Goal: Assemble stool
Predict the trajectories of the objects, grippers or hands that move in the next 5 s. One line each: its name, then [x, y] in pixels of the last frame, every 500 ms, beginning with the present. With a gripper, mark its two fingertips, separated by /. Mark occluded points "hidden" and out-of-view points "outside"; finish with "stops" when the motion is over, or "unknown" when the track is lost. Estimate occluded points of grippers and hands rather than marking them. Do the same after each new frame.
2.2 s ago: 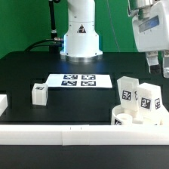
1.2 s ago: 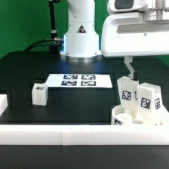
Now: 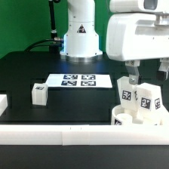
white tagged stool leg: [149, 102] [149, 102] [149, 102] [149, 102] [150, 102] [150, 102] [150, 102] [154, 105] [155, 106] [155, 106] [153, 104]
white tagged stool leg: [129, 95] [129, 95] [129, 95] [129, 95] [129, 95] [133, 93] [138, 93] [135, 94] [133, 94] [136, 90] [132, 91]
round white stool seat: [136, 119] [136, 119] [136, 119] [136, 119] [135, 119] [134, 116] [134, 115] [135, 117] [135, 117] [134, 113] [132, 114]
gripper: [139, 83]/[160, 80] [140, 86]/[161, 82] [140, 92]/[161, 88] [141, 96]/[162, 91] [146, 94]/[158, 92] [143, 92]/[160, 95] [148, 91]/[164, 96] [152, 92]/[162, 98] [160, 94]/[160, 98] [167, 94]/[165, 98] [167, 86]/[161, 91]

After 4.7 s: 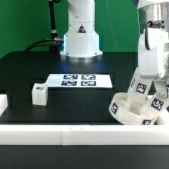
white tagged stool leg: [156, 105] [152, 103] stops
white tagged stool leg: [139, 88] [127, 93] stops
round white stool seat: [133, 111] [131, 116] stops
gripper: [167, 93]/[165, 97] [156, 75]/[152, 78] [135, 66]/[130, 68] [100, 71]/[97, 71] [63, 75]/[60, 76] [63, 78]/[79, 82] [52, 78]/[78, 82] [30, 80]/[63, 84] [12, 80]/[44, 85] [4, 83]/[34, 88] [14, 86]/[43, 89]

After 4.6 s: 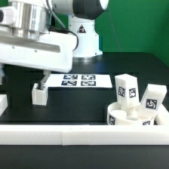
white tagged stool leg: [40, 94] [40, 94] [40, 94] [40, 94] [40, 94] [40, 94] [40, 94] [40, 94] [40, 94] [42, 93] [47, 84]
gripper: [7, 84]/[37, 89] [14, 85]/[42, 88] [15, 81]/[42, 85] [15, 85]/[42, 89] [23, 85]/[49, 89] [27, 85]/[53, 87] [31, 86]/[56, 86] [29, 92]/[54, 92] [28, 96]/[53, 97] [34, 96]/[46, 96] [41, 83]/[54, 84]

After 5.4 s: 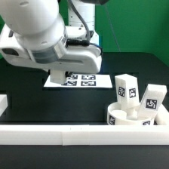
white tagged stool leg: [58, 74] [60, 74] [63, 75] [66, 77] [79, 78] [89, 82] [98, 85] [111, 87] [116, 87] [121, 90] [122, 92]
gripper: [52, 74]/[66, 75] [54, 76]/[68, 77] [55, 74]/[70, 76] [59, 73]/[74, 75] [68, 74]/[84, 76] [91, 77]/[107, 79] [92, 80]/[108, 82] [106, 82]/[122, 84] [109, 82]/[125, 84] [116, 86]/[132, 88] [116, 87]/[132, 89]

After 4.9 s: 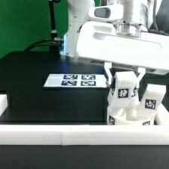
white tagged stool leg: [122, 92] [123, 92] [125, 92] [123, 96] [123, 97] [126, 98] [127, 98] stops
gripper: [115, 87]/[131, 89] [116, 86]/[132, 88] [119, 86]/[134, 89] [116, 91]/[132, 93] [116, 92]/[131, 94] [112, 85]/[143, 89] [108, 67]/[142, 70] [110, 70]/[144, 72] [114, 71]/[146, 71] [117, 75]/[144, 71] [117, 77]/[133, 71]

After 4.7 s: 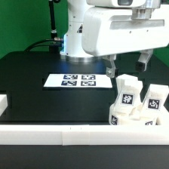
white tagged stool leg: [128, 93] [128, 93] [128, 93] [128, 93] [126, 93] [125, 93] [126, 93] [127, 93] [125, 95] [123, 96] [123, 95]
white tagged stool leg: [127, 98] [127, 98] [127, 98] [127, 98] [126, 100] [124, 100] [124, 101] [125, 101] [129, 102] [131, 103] [131, 103]
round white stool seat: [133, 116] [133, 116] [133, 116] [133, 116] [132, 117] [130, 117] [131, 117] [134, 117] [135, 118] stops
gripper: [116, 76]/[139, 71] [122, 80]/[131, 74] [125, 91]/[126, 81] [128, 91]/[129, 82] [126, 89]/[127, 84] [120, 88]/[127, 85] [118, 87]/[134, 88] [119, 85]/[136, 89] [124, 85]/[137, 91] [135, 88]/[138, 92] [140, 89]/[136, 92]

